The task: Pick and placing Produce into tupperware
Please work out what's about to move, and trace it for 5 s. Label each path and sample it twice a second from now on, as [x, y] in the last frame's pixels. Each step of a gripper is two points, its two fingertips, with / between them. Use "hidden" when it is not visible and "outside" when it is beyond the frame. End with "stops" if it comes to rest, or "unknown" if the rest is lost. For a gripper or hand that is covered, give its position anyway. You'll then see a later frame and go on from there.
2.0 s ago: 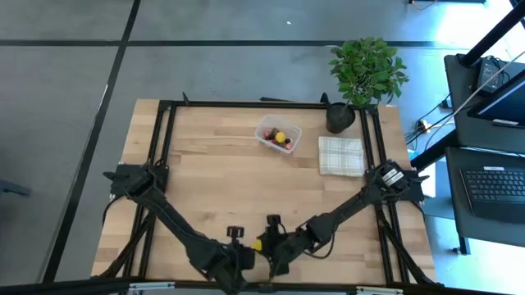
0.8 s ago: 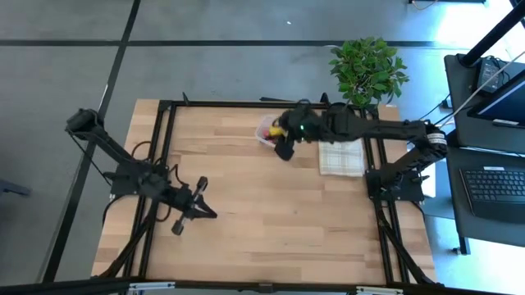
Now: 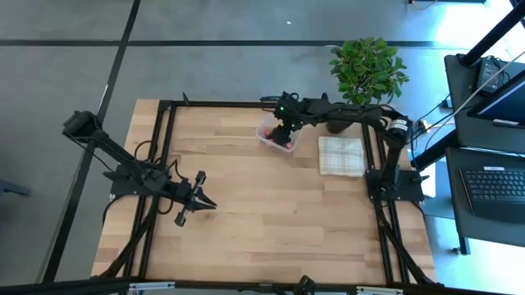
robot's left gripper: [217, 206]/[216, 208] [217, 207]/[217, 208] [217, 207]/[216, 208] [217, 206]/[216, 209] [218, 205]/[216, 210] [218, 205]/[215, 211] [218, 205]/[215, 212] [218, 205]/[215, 211] [217, 204]/[215, 208] [216, 202]/[215, 205] [221, 193]/[220, 194]
robot's right gripper: [279, 130]/[284, 124] [279, 133]/[285, 126] [279, 134]/[284, 127] [278, 135]/[285, 127] [277, 134]/[284, 126] [271, 129]/[276, 118] [300, 135]/[305, 124] [320, 146]/[323, 135] [331, 153]/[333, 142] stops

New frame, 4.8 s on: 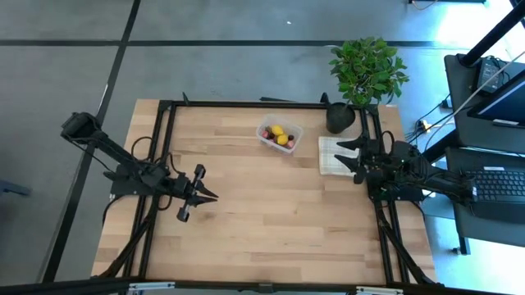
robot's left gripper: [218, 198]/[218, 200] [226, 175]/[226, 175] [226, 161]/[226, 163] [214, 160]/[214, 164] [207, 161]/[206, 166] [203, 161]/[201, 168] [204, 163]/[203, 168] [207, 166]/[206, 170] stops

